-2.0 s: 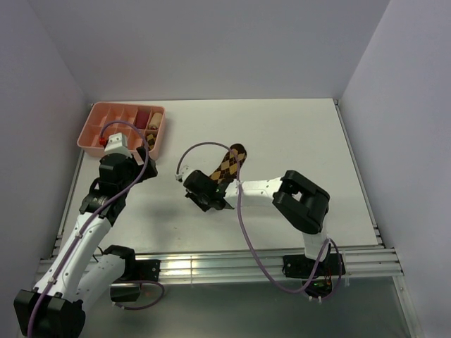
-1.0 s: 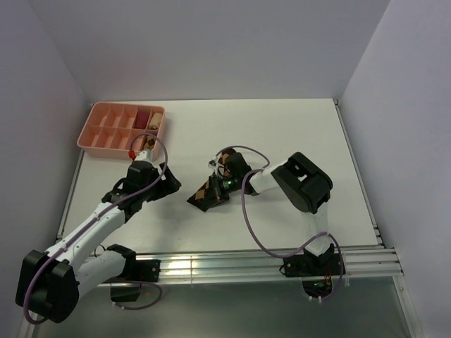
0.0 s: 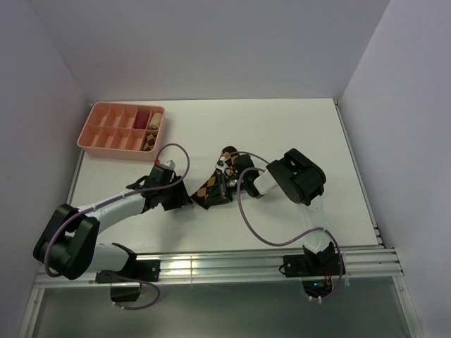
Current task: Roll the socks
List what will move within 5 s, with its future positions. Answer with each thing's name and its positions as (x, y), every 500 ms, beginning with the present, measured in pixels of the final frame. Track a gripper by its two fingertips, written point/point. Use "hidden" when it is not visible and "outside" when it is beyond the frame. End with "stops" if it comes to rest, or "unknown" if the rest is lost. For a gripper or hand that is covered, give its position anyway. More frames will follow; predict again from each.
robot's left gripper: (181, 205)/(191, 202) (187, 200)/(197, 196) (192, 196)/(200, 193) (196, 191)/(203, 189) (197, 190)/(204, 188) stops
robot's right gripper: (204, 204)/(204, 204) (204, 204)/(204, 204) (204, 201)/(207, 202) (209, 193)/(214, 193) (206, 192)/(207, 192) (212, 192)/(213, 192) (204, 189)/(209, 186) (202, 196)/(207, 192) (209, 198)/(214, 194) stops

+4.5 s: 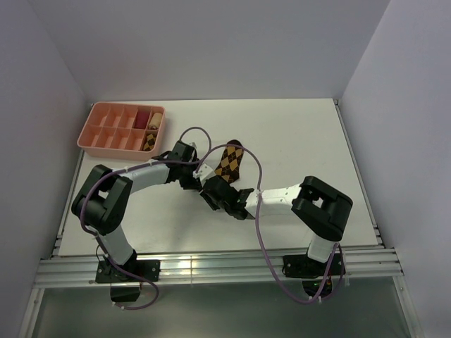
robot's left gripper: (198, 188)/(205, 186) (198, 188)/(205, 186) (197, 188)/(204, 186) (190, 186)/(200, 184) (176, 183)/(190, 175) (187, 196)/(199, 189) (197, 193)/(198, 192) (199, 191)/(199, 191) (200, 191)/(200, 191) (194, 191)/(202, 187) (180, 185)/(192, 177)
robot's right gripper: (208, 198)/(214, 193) (206, 199)/(211, 194) (204, 199)/(210, 194) (204, 196)/(204, 196) (205, 199)/(205, 199) (206, 203)/(206, 203) (207, 203)/(207, 203) (205, 199)/(211, 196) (203, 205)/(209, 198) (206, 201)/(206, 201) (205, 201)/(205, 201)

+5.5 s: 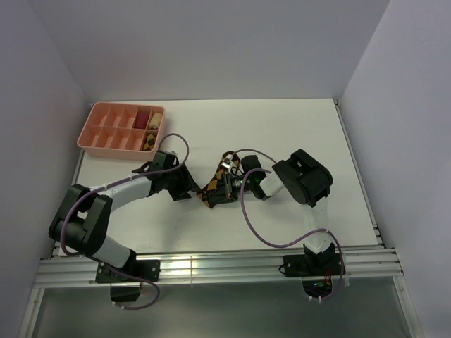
robot's left gripper: (191, 196)/(200, 190) (200, 194)/(205, 191) (203, 192)/(206, 191) (203, 192)/(206, 190) (200, 189)/(206, 186) (182, 187)/(196, 179) (187, 198)/(198, 191) (195, 196)/(200, 194) (200, 192)/(203, 191) (202, 188)/(205, 187) (201, 185)/(205, 184)
robot's right gripper: (209, 202)/(209, 202) (210, 201)/(212, 201) (209, 194)/(217, 190) (206, 203)/(212, 197) (211, 194)/(211, 194) (202, 199)/(202, 199) (205, 200)/(205, 200) (206, 199)/(207, 200) (206, 192)/(214, 188) (207, 202)/(214, 195) (211, 195)/(212, 195)

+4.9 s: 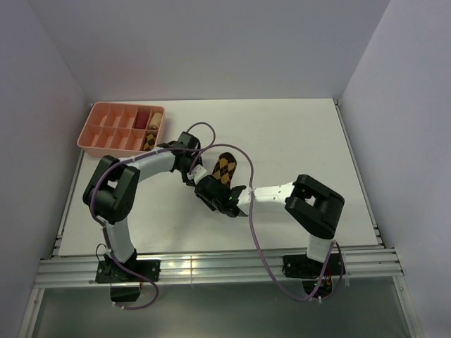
brown and tan argyle sock: (218, 179) (212, 182) (207, 185) (206, 187) (210, 185) (213, 183) (212, 182) (207, 183) (201, 185) (204, 186) (213, 184)
robot's left gripper: (202, 187)/(206, 186) (186, 181)/(201, 176) (179, 193)/(193, 186) (188, 197)/(195, 193) (195, 191)/(199, 190) (198, 188)/(201, 187) (197, 187)/(202, 185) (185, 180)/(199, 175) (178, 194)/(190, 187) (189, 192)/(193, 190) (205, 183)/(208, 182)
robot's right gripper: (210, 199)/(215, 194) (208, 194)/(208, 194) (204, 202)/(204, 202) (204, 203)/(204, 203) (201, 195)/(209, 192) (202, 200)/(211, 192) (209, 198)/(210, 198) (204, 199)/(204, 199) (201, 202)/(201, 202) (202, 202)/(203, 202) (208, 194)/(217, 189)

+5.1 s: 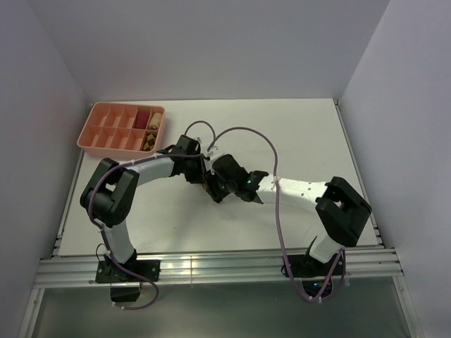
robot's left gripper: (207, 182)/(210, 182) (207, 183)/(210, 182) (206, 183)/(209, 182) (202, 181)/(211, 180) (183, 167)/(196, 161) (192, 195)/(203, 189) (199, 191)/(207, 187) (203, 188)/(211, 185) stops
robot's right gripper: (209, 191)/(218, 185) (207, 192)/(217, 184) (209, 196)/(216, 190) (213, 192)/(213, 192) (209, 192)/(209, 192) (207, 197)/(207, 197) (209, 194)/(213, 194) (210, 188)/(220, 183) (210, 198)/(219, 191) (209, 197)/(218, 191) (208, 192)/(219, 184)

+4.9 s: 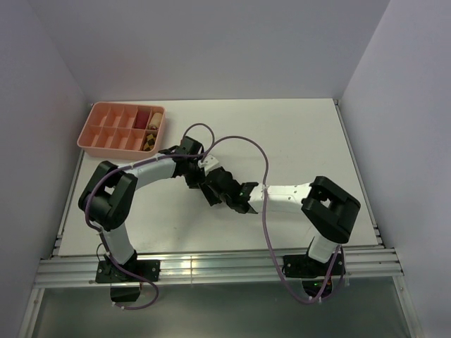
brown and tan argyle sock: (215, 184) (215, 184) (215, 184) (216, 186) (220, 186) (221, 185) (221, 184) (219, 183) (213, 182) (209, 185) (203, 188)
robot's left gripper: (204, 187)/(211, 185) (205, 188)/(212, 185) (201, 188)/(213, 184) (189, 181)/(201, 174) (201, 189)/(213, 183) (205, 189)/(217, 183) (208, 186)/(220, 181) (209, 186)/(220, 181) (208, 183)/(219, 179) (193, 174)/(205, 168) (173, 178)/(184, 170)
robot's right gripper: (208, 193)/(219, 186) (207, 195)/(217, 188) (210, 192)/(213, 190) (217, 191)/(219, 191) (218, 192)/(220, 192) (219, 191)/(223, 191) (230, 185)/(242, 183) (215, 193)/(227, 185) (217, 188)/(225, 182) (214, 186)/(214, 185) (203, 191)/(205, 190)

